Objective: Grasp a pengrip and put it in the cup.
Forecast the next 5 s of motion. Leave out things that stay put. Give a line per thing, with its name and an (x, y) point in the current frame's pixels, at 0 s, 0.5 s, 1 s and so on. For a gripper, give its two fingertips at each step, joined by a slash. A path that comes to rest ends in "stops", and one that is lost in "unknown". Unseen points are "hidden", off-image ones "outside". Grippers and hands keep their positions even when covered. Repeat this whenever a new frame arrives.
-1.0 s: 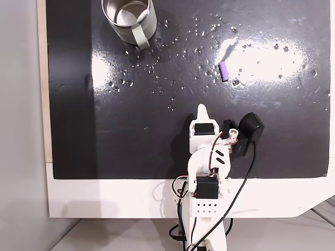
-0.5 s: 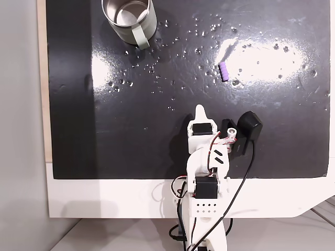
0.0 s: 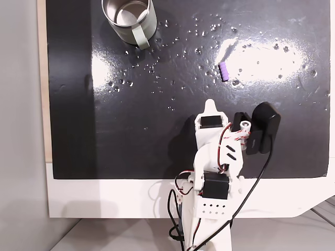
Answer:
gripper: (212, 103)/(212, 103) (232, 68)/(232, 68) (240, 68)/(239, 67) (235, 78)/(219, 71) (235, 74)/(217, 67) (233, 75)/(218, 69) (233, 73)/(232, 73) (235, 58)/(235, 58) (218, 19)/(218, 18) outside outside

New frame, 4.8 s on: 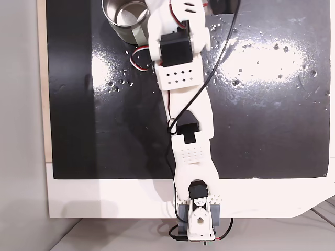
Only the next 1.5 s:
gripper: outside outside (127, 2)/outside unknown

